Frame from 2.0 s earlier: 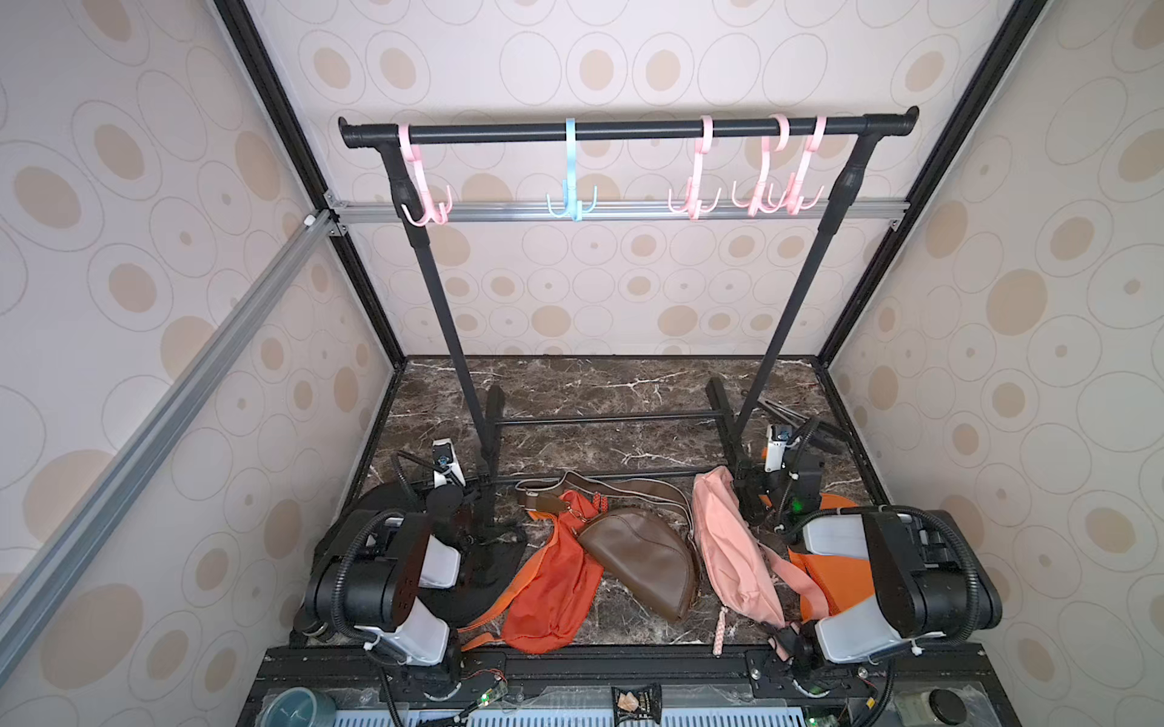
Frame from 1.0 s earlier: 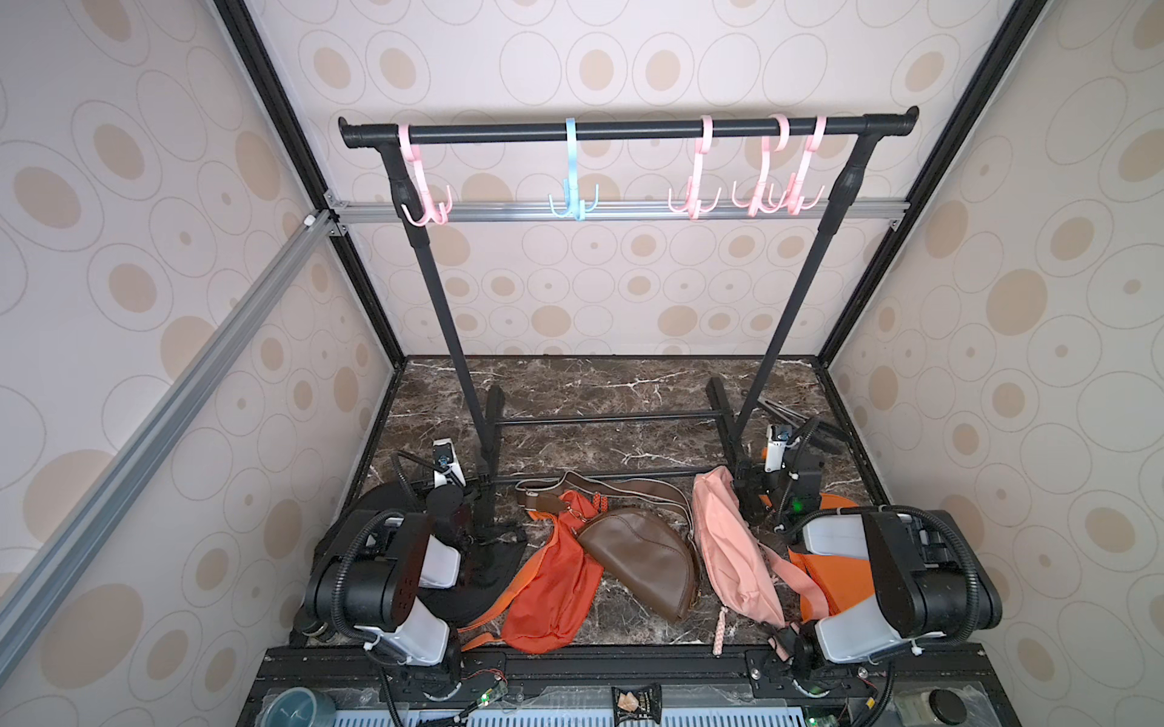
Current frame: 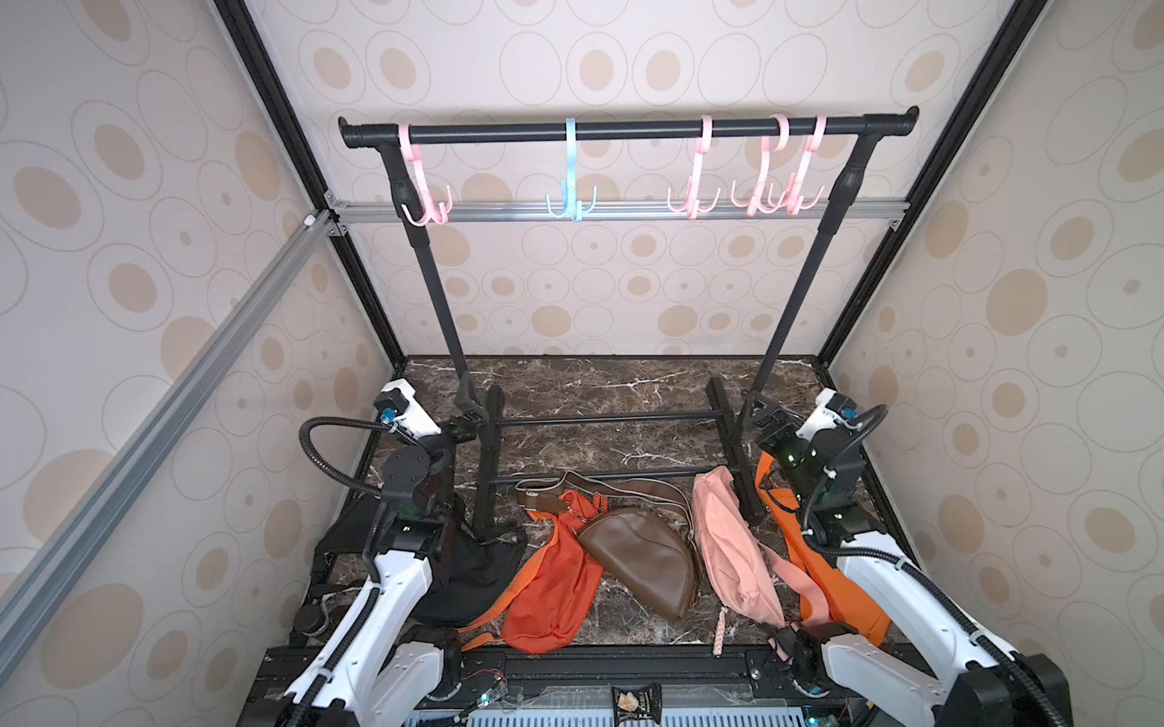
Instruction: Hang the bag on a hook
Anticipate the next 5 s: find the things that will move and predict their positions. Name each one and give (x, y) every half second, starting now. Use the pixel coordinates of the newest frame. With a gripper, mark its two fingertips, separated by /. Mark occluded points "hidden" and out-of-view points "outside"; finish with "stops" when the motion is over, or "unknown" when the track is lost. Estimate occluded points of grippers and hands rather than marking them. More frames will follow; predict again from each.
brown leather bag: (635, 549) (635, 549) (635, 549) (635, 549) (635, 547) (639, 539) (641, 532) (644, 529) (643, 529) (626, 510) (597, 474)
robot's left gripper: (424, 386)/(470, 372) (439, 426)/(482, 410) (427, 439)/(473, 422) (435, 440)/(481, 425) (447, 436)/(491, 425) (477, 430)/(519, 430) (556, 424)/(595, 457) (579, 417)/(621, 452) (587, 412)/(614, 432) (593, 414)/(594, 414) (598, 343)/(598, 343)
robot's right gripper: (751, 393)/(780, 415) (604, 444)/(641, 434) (572, 477)/(594, 459) (569, 483)/(583, 469) (575, 468)/(575, 468) (592, 433)/(592, 433) (604, 412)/(604, 412) (609, 415)/(609, 415) (610, 421)/(610, 421) (609, 420)/(610, 418) (595, 449)/(624, 413)

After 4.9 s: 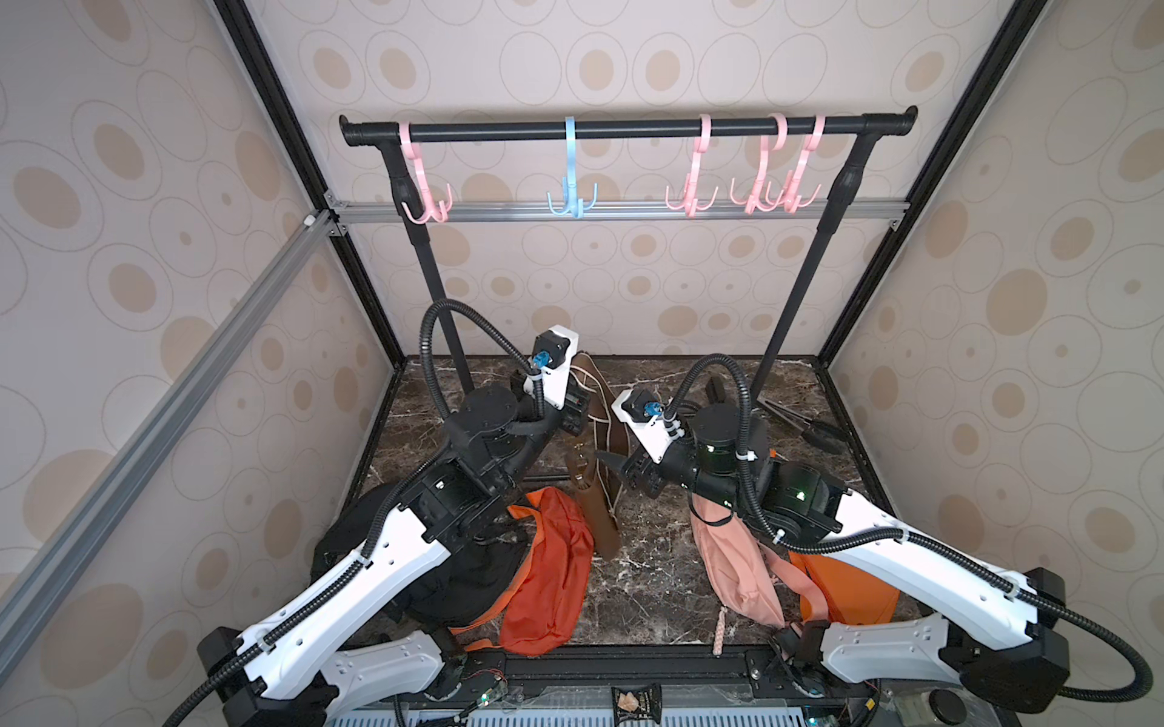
brown leather bag: (597, 476) (598, 466) (577, 439) (564, 434) (567, 440) (567, 420) (577, 388) (590, 351) (603, 315) (590, 301) (591, 315)
robot's left gripper: (587, 354)/(587, 354) (609, 335)/(610, 335) (583, 316)/(583, 316) (580, 319)/(580, 320) (567, 316)/(567, 316) (526, 322)/(526, 322) (521, 286)/(522, 286) (506, 226)/(506, 226) (523, 173)/(524, 173) (518, 177)/(518, 177) (517, 198)/(518, 198)
robot's right gripper: (597, 451)/(624, 415) (580, 414)/(616, 386) (587, 388)/(621, 369) (567, 387)/(595, 369) (567, 368)/(596, 352) (595, 349)/(595, 348) (593, 244)/(593, 243) (610, 201)/(610, 201) (636, 168)/(636, 167) (626, 184)/(627, 184) (619, 192)/(620, 192)

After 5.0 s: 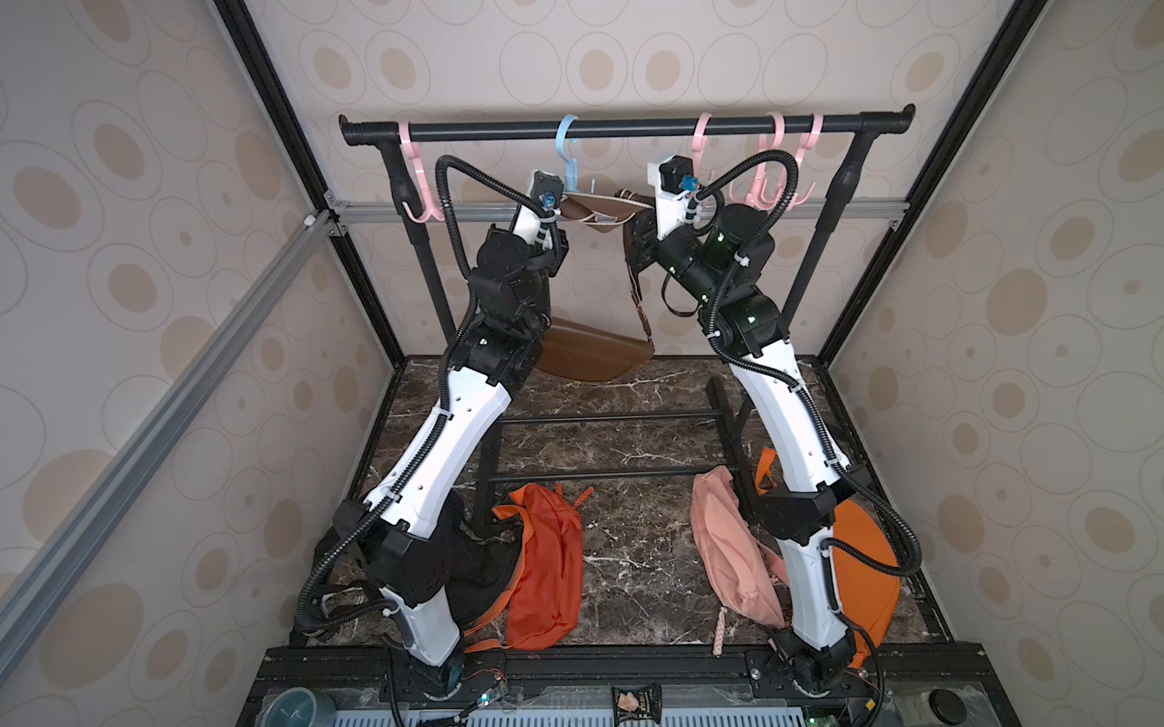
brown leather bag: (591, 316) (571, 324) (572, 318) (572, 312) (577, 313) (571, 325) (598, 351) (563, 330) (551, 333) (545, 348) (539, 320)
blue plastic hook: (567, 156) (564, 153) (554, 155) (544, 157) (536, 158) (538, 169) (546, 167) (532, 163) (527, 164) (535, 168) (538, 163)
robot's left gripper: (516, 198)/(517, 198) (510, 195)/(510, 195) (507, 155)/(507, 155) (499, 172)/(500, 172) (507, 187)/(507, 187) (518, 222)/(518, 222) (507, 299)/(536, 302) (489, 297)/(547, 305) (477, 362)/(533, 365) (455, 396)/(511, 391) (420, 425)/(477, 410)
robot's right gripper: (619, 193)/(619, 193) (612, 195)/(612, 195) (615, 180)/(616, 180) (599, 204)/(600, 204) (603, 203)/(603, 203) (601, 213)/(602, 213) (620, 209)/(632, 200) (600, 229)/(623, 208) (567, 297)/(598, 264) (559, 395)/(590, 364) (543, 482)/(562, 464)

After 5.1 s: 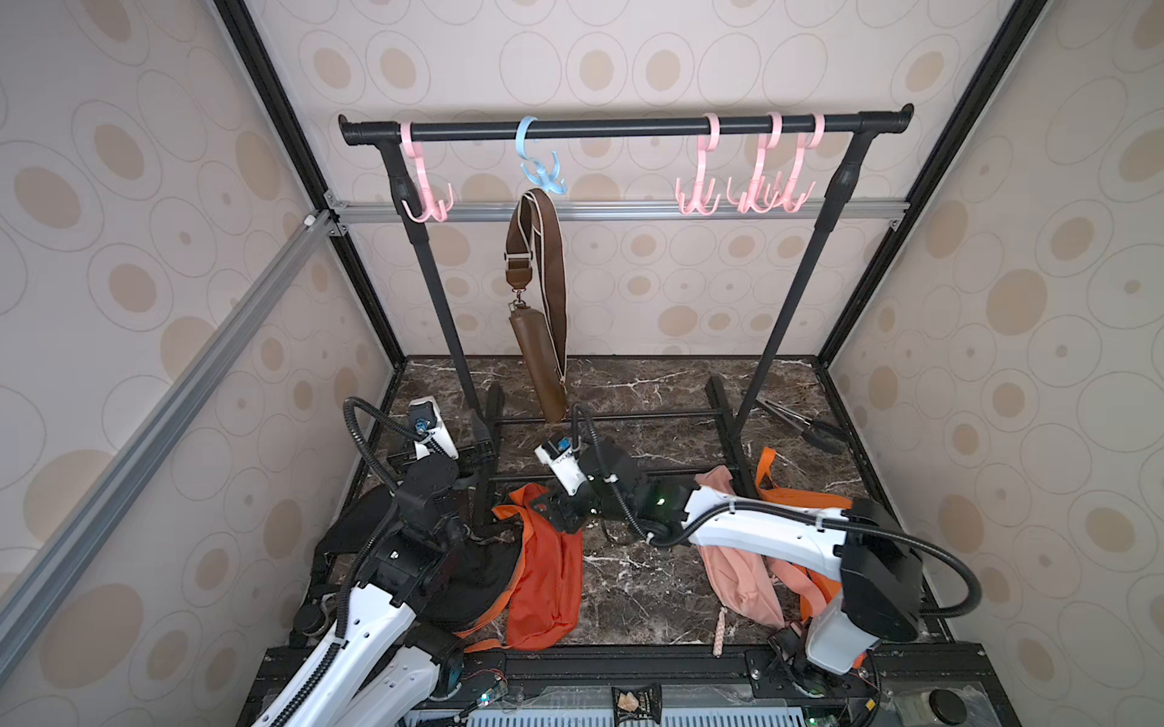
brown leather bag: (538, 313) (562, 347) (538, 353) (546, 353) (551, 353) (542, 325) (549, 302) (548, 310) (547, 318) (551, 345) (547, 353)
red-orange bag with orange strap: (538, 569) (538, 573) (538, 576) (551, 576) (566, 576) (618, 500) (586, 503) (589, 491) (593, 478) (551, 443) (455, 422)
robot's left gripper: (416, 425)/(473, 410) (409, 431)/(465, 413) (409, 431)/(466, 412) (431, 423)/(488, 413) (487, 389)/(543, 420) (542, 416)/(576, 466) (585, 469)/(595, 513) (578, 495)/(581, 504) (557, 471)/(557, 471) (485, 358)/(485, 358) (463, 292)/(464, 292)
robot's right gripper: (530, 503)/(546, 487) (514, 546)/(525, 536) (524, 537)/(526, 535) (530, 510)/(530, 510) (550, 480)/(550, 480) (586, 421)/(586, 421) (582, 401)/(582, 401) (591, 375)/(591, 375) (605, 366)/(605, 366) (588, 392)/(608, 358) (538, 333)/(559, 278)

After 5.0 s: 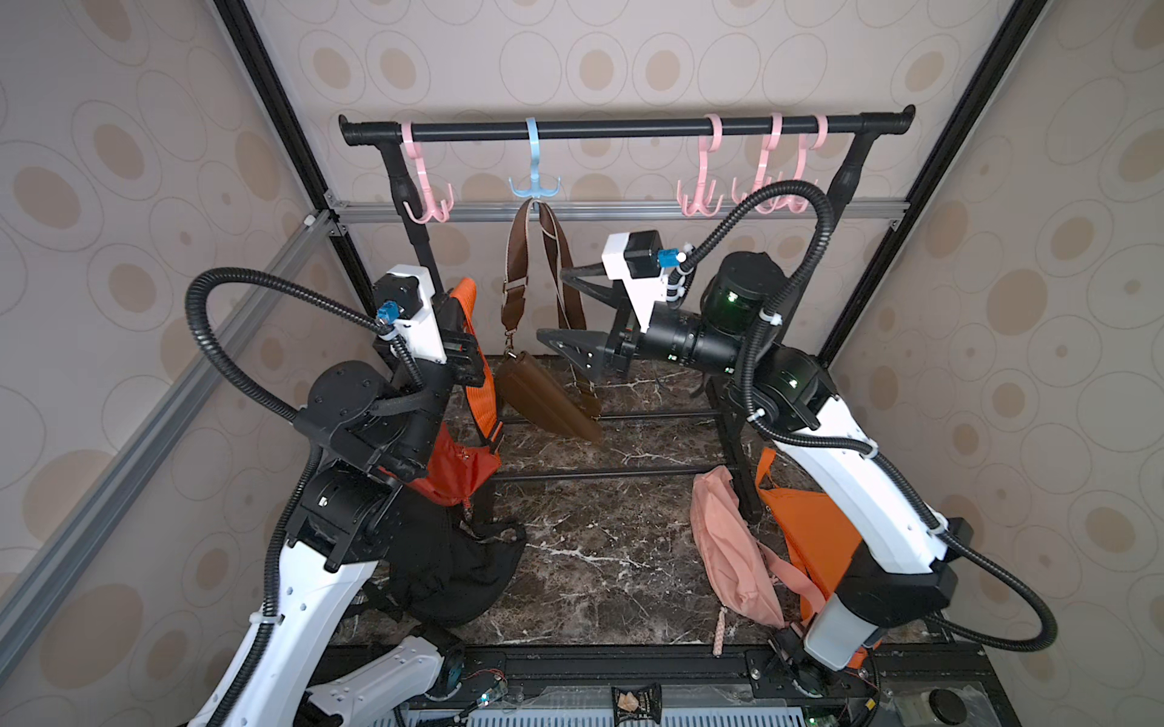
brown leather bag: (547, 353) (550, 349) (553, 345) (557, 342) (553, 331) (554, 343) (552, 328) (557, 334) (561, 339) (552, 340) (552, 341)
red-orange bag with orange strap: (455, 422) (463, 406) (472, 390) (480, 374) (490, 394) (489, 369) (521, 361) (508, 358) (495, 355) (493, 351) (513, 332)
robot's left gripper: (463, 292)/(464, 292) (434, 262)/(434, 262) (441, 260)/(441, 260) (435, 233)/(435, 233) (442, 233)/(442, 234) (387, 240)/(388, 240) (389, 194)/(389, 194) (385, 189)/(385, 189) (395, 193)/(395, 193) (366, 196)/(366, 196) (419, 168)/(420, 168)
robot's right gripper: (538, 333)/(559, 278) (472, 350)/(487, 302) (485, 329)/(505, 275) (480, 321)/(501, 261) (471, 315)/(480, 295) (483, 284)/(483, 284) (489, 266)/(489, 266) (493, 253)/(493, 253) (488, 276)/(488, 276) (484, 265)/(484, 265) (519, 241)/(519, 241)

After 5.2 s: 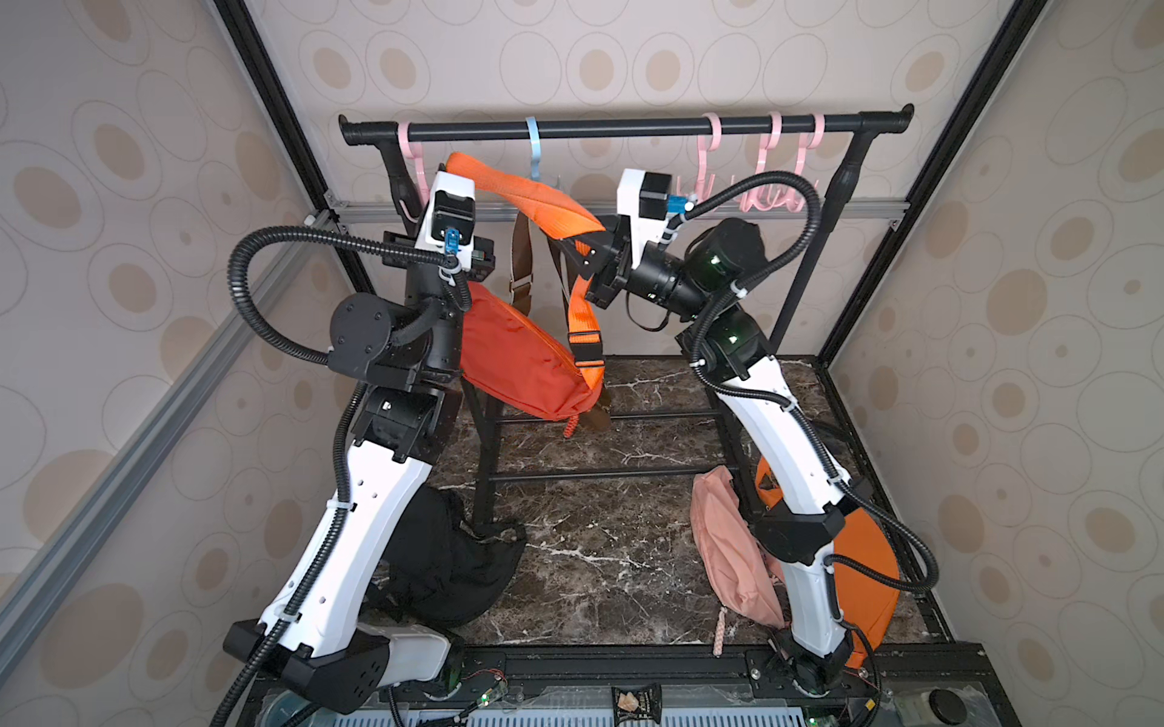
red-orange bag with orange strap: (526, 320) (618, 317) (690, 314) (684, 310) (679, 307) (681, 325) (678, 333) (672, 334) stops
pink plastic hook: (758, 171) (760, 169) (762, 167) (763, 166) (764, 166) (770, 168) (775, 167) stops
robot's left gripper: (439, 166)/(439, 166) (592, 178)/(592, 178) (665, 210)/(665, 210) (642, 181)/(642, 181) (634, 202)/(634, 202) (653, 224)/(653, 224) (644, 239)/(672, 257) (634, 244)/(687, 279) (609, 242)/(656, 267) (491, 132)/(546, 141) (503, 155)/(547, 163)
robot's right gripper: (543, 221)/(543, 221) (631, 170)/(631, 170) (707, 150)/(707, 150) (703, 153)/(703, 153) (702, 169)/(702, 169) (711, 197)/(711, 197) (698, 209)/(711, 202) (694, 225)/(724, 212) (705, 235)/(738, 218) (689, 255)/(723, 231) (677, 305)/(710, 274)

